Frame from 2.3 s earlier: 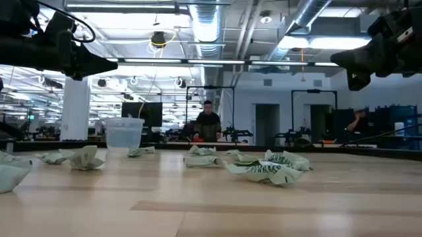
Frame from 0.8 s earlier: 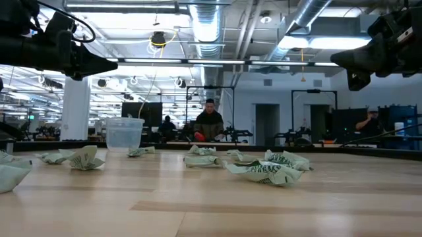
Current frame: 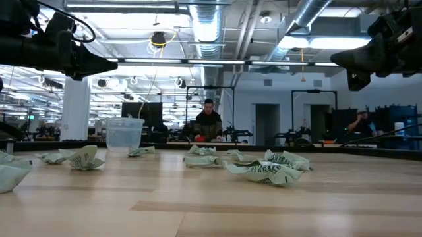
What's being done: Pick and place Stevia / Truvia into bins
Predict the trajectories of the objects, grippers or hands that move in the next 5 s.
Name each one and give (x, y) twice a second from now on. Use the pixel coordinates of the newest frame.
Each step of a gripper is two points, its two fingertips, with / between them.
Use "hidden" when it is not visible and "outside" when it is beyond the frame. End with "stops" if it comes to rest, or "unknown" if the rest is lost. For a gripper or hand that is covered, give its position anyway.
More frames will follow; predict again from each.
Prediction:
green sweetener packet: (245, 159) (245, 159) (245, 159) (245, 159) (245, 159) (245, 159) (245, 159) (245, 159) (245, 159) (244, 159) (238, 151)
robot's left gripper: (117, 68)/(117, 67) (117, 68)/(117, 67) (117, 68)/(117, 67) (117, 51)/(117, 51) (115, 17)/(115, 17) (158, 9)/(157, 7) (207, 80)/(205, 78) (229, 124)/(221, 125) (243, 148)/(235, 152) (236, 155)/(229, 159) (238, 157)/(235, 158)
robot's right gripper: (331, 60)/(331, 60) (332, 60)/(332, 60) (332, 60)/(332, 60) (331, 55)/(331, 55) (339, 13)/(339, 13) (340, 12)/(340, 12) (340, 15)/(340, 15) (336, 28)/(336, 28) (336, 29)/(336, 29) (338, 27)/(338, 27) (339, 26)/(339, 26)

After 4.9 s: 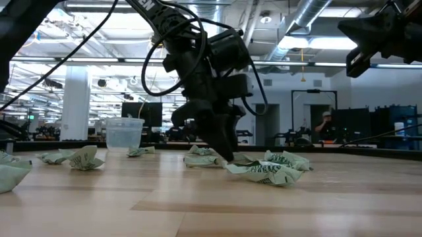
green sweetener packet: (243, 159) (221, 116) (199, 73) hidden hidden hidden hidden hidden hidden hidden hidden
robot's left gripper: (237, 157)/(232, 160) (240, 153)/(240, 153) (210, 89)/(210, 89) (126, 21)/(126, 21) outside outside outside (52, 27)/(35, 14) (103, 87)/(76, 81) (83, 160)/(47, 162) (98, 168)/(71, 172)

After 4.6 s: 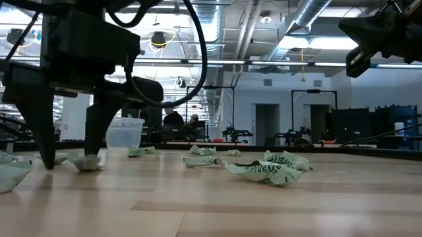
green sweetener packet: (84, 162) (89, 162) (105, 98) (115, 59) hidden hidden hidden hidden hidden hidden hidden
robot's left gripper: (86, 167)/(50, 170) (100, 168)/(84, 171) (116, 144)/(116, 144) (78, 15)/(78, 15) outside outside outside outside (82, 18)/(58, 5) (60, 89)/(23, 78) (38, 141)/outside
robot's right gripper: (340, 26)/(340, 26) (339, 29)/(339, 29) (340, 22)/(340, 22) (341, 21)/(341, 21) (341, 21)/(341, 21) (341, 21)/(341, 21) stops

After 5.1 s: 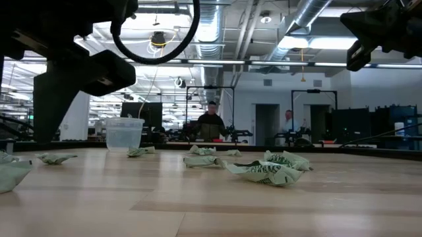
green sweetener packet: (8, 176) (8, 176) (25, 175) (57, 127) hidden hidden hidden hidden hidden hidden hidden
robot's left gripper: (39, 139)/outside outside (34, 182)/(5, 185) (49, 156)/(49, 156) (71, 38)/(71, 38) outside outside outside outside (38, 27)/(28, 22) (118, 8)/(113, 1)

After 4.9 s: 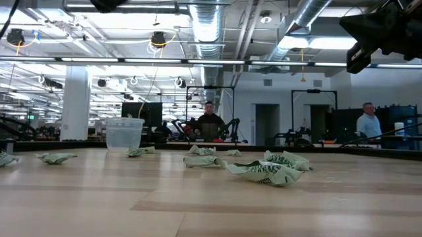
green sweetener packet: (55, 158) (55, 158) (55, 158) (56, 158) (63, 157) (85, 139) (49, 21) hidden hidden hidden hidden
robot's left gripper: (114, 5)/outside (52, 112)/(49, 109) (68, 130)/(55, 128) (68, 162)/(41, 162) (75, 163)/(60, 165) (89, 140)/(88, 140) (50, 20)/(50, 20) outside outside outside outside

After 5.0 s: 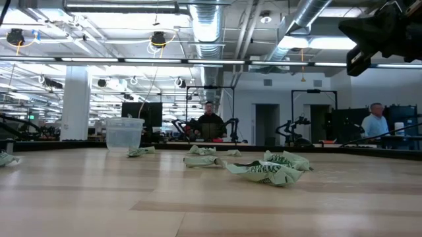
green sweetener packet: (3, 159) (3, 159) (3, 159) (3, 159) (3, 159) (3, 159) (3, 160) (12, 160) (29, 146) hidden hidden
robot's left gripper: outside (59, 70)/(50, 67) (41, 107)/(23, 107) (37, 124)/(28, 123) outside (22, 147)/outside (17, 169)/outside (25, 164)/(8, 165) (24, 157)/(24, 157) (52, 55)/(52, 55) outside

